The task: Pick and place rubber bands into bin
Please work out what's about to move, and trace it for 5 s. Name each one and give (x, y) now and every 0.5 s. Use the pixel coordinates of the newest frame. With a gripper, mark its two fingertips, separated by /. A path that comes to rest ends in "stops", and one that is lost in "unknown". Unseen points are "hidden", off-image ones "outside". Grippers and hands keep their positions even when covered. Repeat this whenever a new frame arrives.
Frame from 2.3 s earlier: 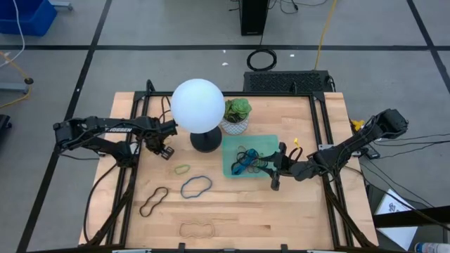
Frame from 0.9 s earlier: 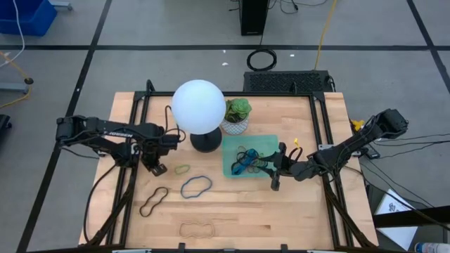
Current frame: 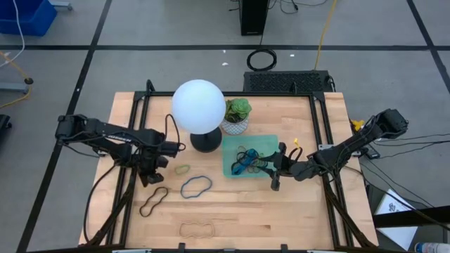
robot's left gripper: (144, 187)/(144, 187) (141, 193)/(141, 193) (171, 205)/(171, 205) (191, 211)/(191, 211) (219, 177)/(219, 177) (240, 158)/(240, 158) (243, 154)/(243, 155) (242, 156)/(243, 157) (242, 155)/(243, 159) (242, 162)/(243, 172) (241, 163)/(241, 174)

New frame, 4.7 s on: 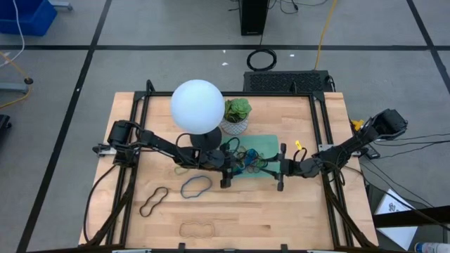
blue rubber band: (196, 187) (196, 187) (196, 187) (196, 187) (196, 187) (196, 187) (196, 187) (197, 186) (204, 186) (222, 195) (240, 171)
robot's left gripper: (242, 161)/(242, 172) (237, 167)/(237, 177) (222, 166)/(222, 178) (196, 177)/(199, 188) (182, 184)/(189, 192) (180, 181)/(188, 187) (180, 183)/(187, 188) (186, 186)/(186, 186) (195, 194)/(195, 195) (217, 200)/(217, 201) (235, 175)/(235, 175)

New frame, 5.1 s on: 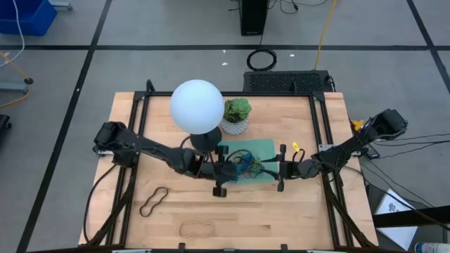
robot's left gripper: (235, 170)/(235, 171) (236, 163)/(236, 164) (235, 166)/(235, 168) (236, 164)/(237, 169) (237, 161)/(238, 171) (232, 157)/(233, 167) (222, 153)/(224, 165) (204, 152)/(209, 164) (190, 152)/(195, 162) (184, 157)/(187, 166) (184, 160)/(186, 167)
robot's right gripper: (260, 168)/(260, 161) (260, 168)/(261, 161) (260, 168)/(261, 162) (260, 168)/(261, 162) (260, 168)/(261, 162) (261, 169)/(261, 162) (260, 169)/(261, 162) (265, 173)/(264, 166) (276, 167)/(275, 160) (281, 166)/(280, 159) (281, 166)/(280, 159)

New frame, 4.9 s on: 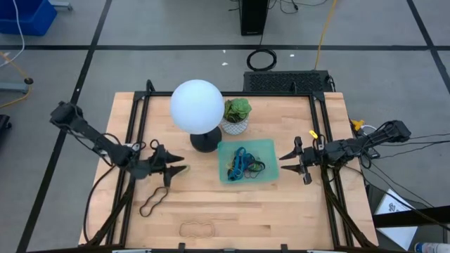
small light green rubber band: (182, 169) (182, 169) (182, 169) (182, 169) (182, 169) (182, 169) (184, 170) (196, 180) (216, 182) (238, 176) (242, 172)
robot's left gripper: (184, 159)/(187, 167) (184, 160)/(186, 168) (185, 160)/(187, 168) (185, 164)/(188, 172) (186, 167)/(189, 175) (186, 168)/(187, 172) (190, 171)/(190, 171) (202, 185)/(202, 185) (220, 187)/(220, 187) (243, 177)/(243, 177) (246, 168)/(246, 168)

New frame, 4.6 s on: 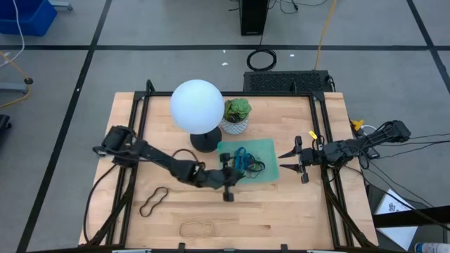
robot's left gripper: (245, 174)/(245, 175) (246, 167)/(246, 167) (245, 164)/(246, 168) (242, 163)/(244, 173) (229, 192)/(225, 203) (213, 212)/(209, 224) (212, 216)/(209, 227) (210, 218)/(207, 229) (215, 219)/(213, 230) (214, 218)/(212, 229) (210, 217)/(209, 223)

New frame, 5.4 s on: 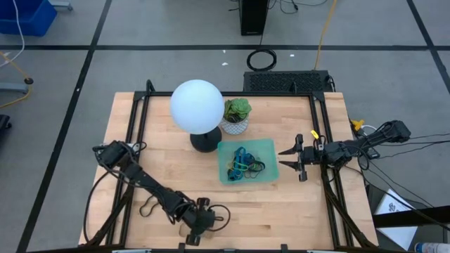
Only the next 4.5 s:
beige rubber band: (199, 228) (221, 218) (244, 181) (249, 169) (249, 168) (248, 169) (248, 169) (249, 167) stops
robot's left gripper: (208, 228)/(208, 228) (227, 225)/(227, 225) (251, 174)/(251, 174) (252, 159)/(252, 159) (247, 158)/(247, 159) (247, 160)/(248, 162) (247, 160)/(248, 162) (246, 158)/(248, 165) (226, 174)/(226, 182) (187, 186)/(189, 193)

